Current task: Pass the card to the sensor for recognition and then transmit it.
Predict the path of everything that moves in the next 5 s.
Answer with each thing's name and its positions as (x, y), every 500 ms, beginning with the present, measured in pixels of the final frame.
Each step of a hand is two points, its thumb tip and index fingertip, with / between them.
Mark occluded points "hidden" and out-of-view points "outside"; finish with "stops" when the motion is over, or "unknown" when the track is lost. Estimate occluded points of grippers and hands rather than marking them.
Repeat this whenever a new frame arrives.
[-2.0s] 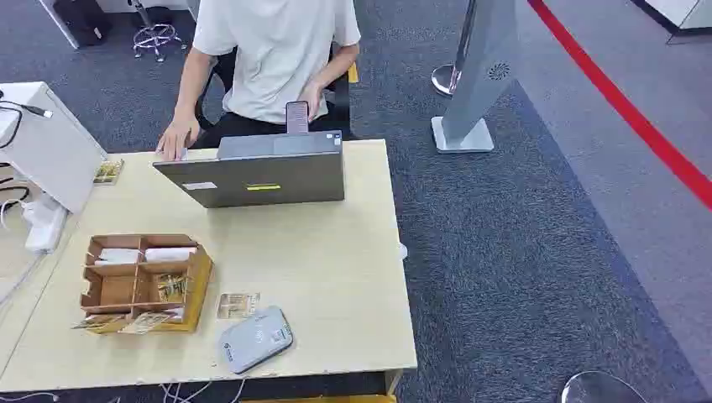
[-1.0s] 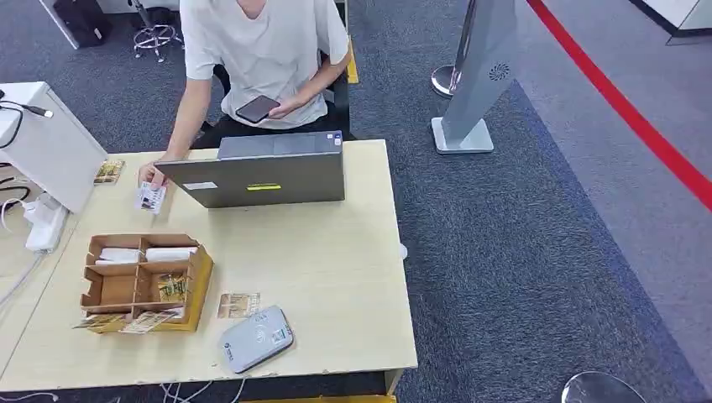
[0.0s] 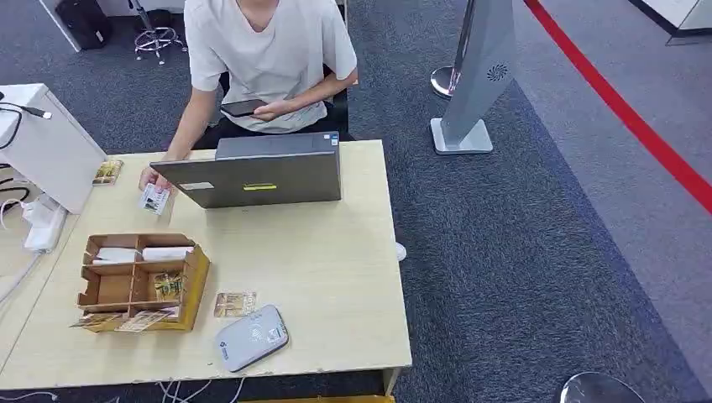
white ID card: (154, 198) (152, 188) (106, 197) hidden (142, 213) (142, 209) (166, 226) (206, 259) (246, 291) (252, 311) (235, 324)
human hand on the left: (159, 187)/(148, 187) (157, 182)/(148, 182) (120, 187)/(107, 188) (117, 194)/(102, 198) (137, 197)/(122, 201) (133, 193)/(118, 196) (142, 184)/(127, 187) (165, 174)/(152, 178) (187, 163)/(177, 169) (198, 154)/(190, 160) (203, 146)/(195, 151)
five-fingered robot hand: outside outside outside (138, 219)/(154, 149) (138, 221)/(158, 152) (140, 216)/(155, 180) (165, 231)/(175, 218) (205, 263)/(215, 251) (245, 295)/(256, 284) (251, 313)/(261, 302) (235, 321)/(243, 311)

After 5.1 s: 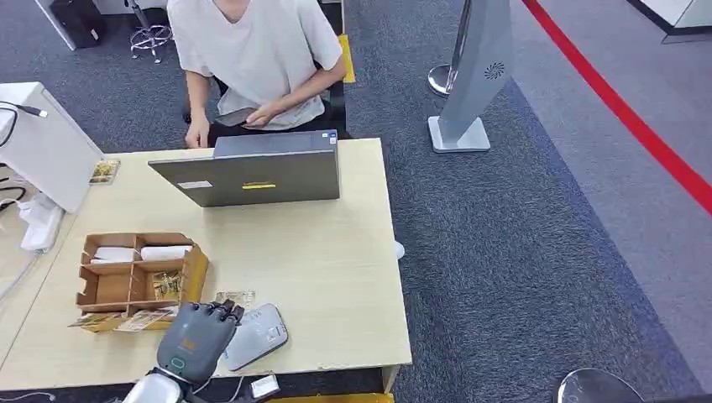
black smartphone: (237, 117) (214, 121) (218, 120) (228, 121) (228, 126) (228, 131) (225, 134) stops
human hand on the left: (204, 145)/(196, 149) (208, 116)/(209, 135) (215, 110)/(212, 130) (217, 109)/(219, 126) (221, 112)/(219, 128) (225, 115)/(218, 130) (222, 117)/(215, 132) (218, 119)/(211, 135) stops
human hand on the right: (247, 120)/(240, 126) (226, 120)/(218, 131) (224, 102)/(228, 129) (186, 95)/(178, 120) (101, 115)/(97, 138) (17, 136)/(16, 156) (56, 141)/(56, 159) (127, 142)/(126, 158) (171, 143)/(168, 158) (175, 145)/(170, 157) (176, 146)/(170, 157)
five-fingered robot hand: (231, 323)/(239, 313) (235, 337)/(243, 328) (225, 330)/(233, 321) (101, 206)/(109, 194) outside outside outside outside (111, 288)/(142, 225) (124, 347)/(151, 292) (127, 372)/(151, 320)

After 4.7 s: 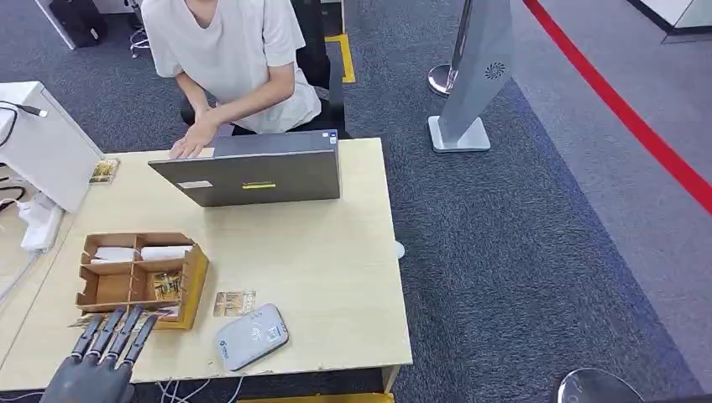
five-fingered robot hand: (128, 369)/(155, 315) (127, 375)/(149, 323) (119, 352)/(126, 302) (125, 338)/(132, 294) (133, 335)/(144, 295) (135, 336)/(146, 298) (131, 331)/(140, 291) (126, 325)/(132, 282) (120, 319)/(125, 273) (122, 317)/(127, 267) (128, 317)/(133, 267)

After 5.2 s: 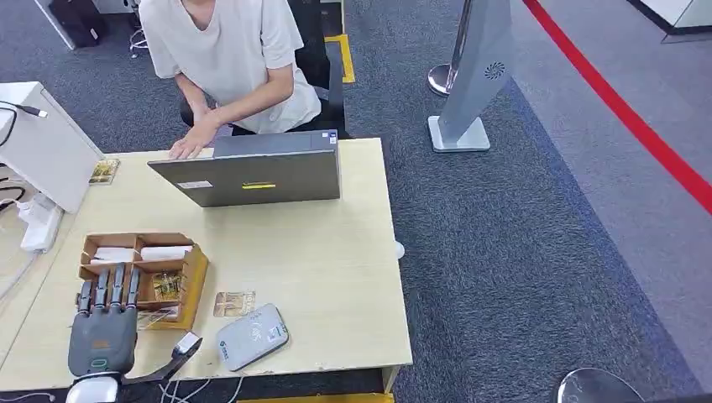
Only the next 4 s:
tan printed card: (145, 322) (145, 322) (151, 312) (157, 304) (153, 293) (137, 246) hidden (98, 179) (104, 221)
cardboard divider box: (145, 283) (145, 283) (144, 281) (144, 279) (146, 277) (150, 269) (150, 272) stops
human hand on the right: (175, 146)/(169, 157) (175, 146)/(169, 157) (175, 146)/(169, 157) (173, 143)/(167, 154) (156, 139)/(153, 155) (116, 177)/(118, 202) (96, 170)/(94, 187) (101, 171)/(97, 183) (112, 206)/(116, 212)
five-fingered robot hand: (131, 317)/(137, 268) (141, 316)/(149, 271) (146, 313)/(153, 287) (151, 311)/(158, 299) (150, 299)/(157, 288) (131, 245)/(139, 234) (98, 197)/(104, 185) (93, 185)/(99, 161) (53, 230)/(44, 170)

